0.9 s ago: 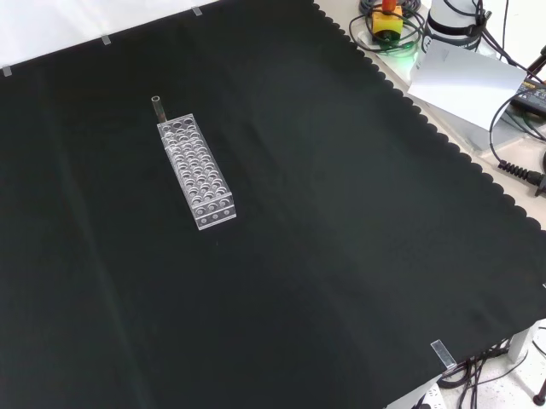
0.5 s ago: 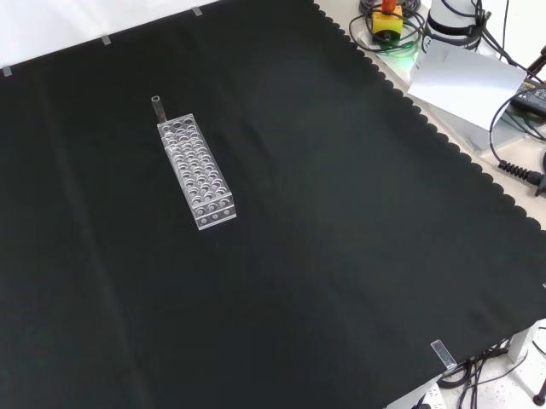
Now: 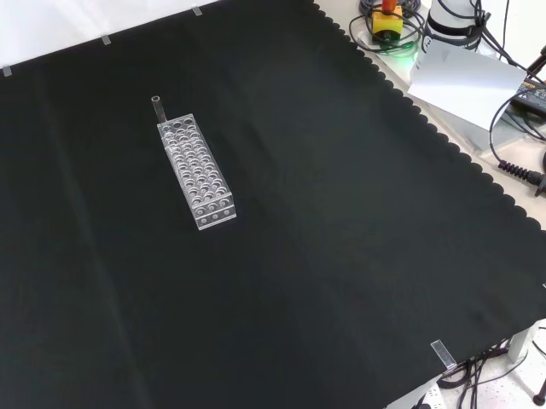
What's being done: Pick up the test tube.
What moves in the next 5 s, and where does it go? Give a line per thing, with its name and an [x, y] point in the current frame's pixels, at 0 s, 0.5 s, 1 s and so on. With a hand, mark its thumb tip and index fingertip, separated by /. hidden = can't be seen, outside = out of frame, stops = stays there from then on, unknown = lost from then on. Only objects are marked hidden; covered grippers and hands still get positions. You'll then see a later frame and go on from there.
white and black robot hand: outside outside [224, 22]/[164, 8] [200, 44]/[139, 32] [180, 70]/[126, 61] [179, 91]/[130, 87] [185, 104]/[137, 102] [181, 114]/[142, 113] [175, 117]/[147, 113] [170, 116]/[147, 109] [165, 113]/[144, 103]

